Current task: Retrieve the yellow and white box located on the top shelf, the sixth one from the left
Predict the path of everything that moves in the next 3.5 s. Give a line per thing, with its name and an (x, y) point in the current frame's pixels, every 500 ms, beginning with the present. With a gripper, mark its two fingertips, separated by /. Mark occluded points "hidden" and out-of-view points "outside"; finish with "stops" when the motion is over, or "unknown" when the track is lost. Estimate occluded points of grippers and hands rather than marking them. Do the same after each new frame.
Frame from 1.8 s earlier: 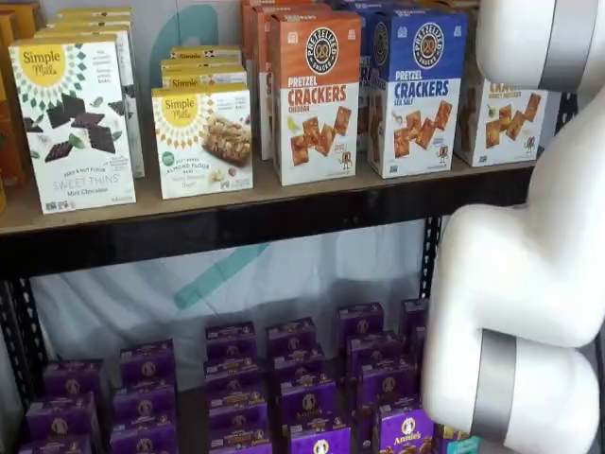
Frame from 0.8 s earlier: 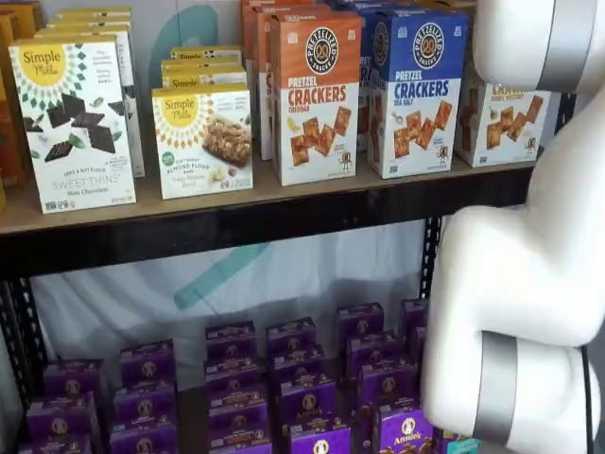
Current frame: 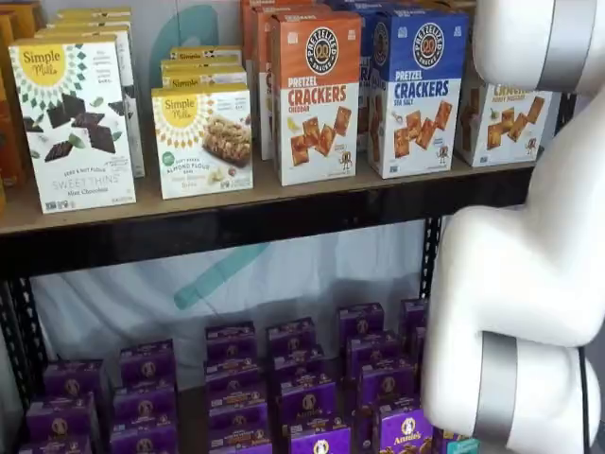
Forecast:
yellow and white pretzel cracker box: (507, 90) (507, 91) (508, 90) (510, 89) (519, 93) (531, 109) (530, 127) (525, 139)
robot gripper: (489, 41)/(554, 38) (489, 41)/(554, 38) (489, 40)/(554, 37) (491, 40)/(557, 37) (499, 43)/(567, 41) (510, 57)/(583, 54) (510, 73)/(587, 69) (505, 83)/(584, 78)

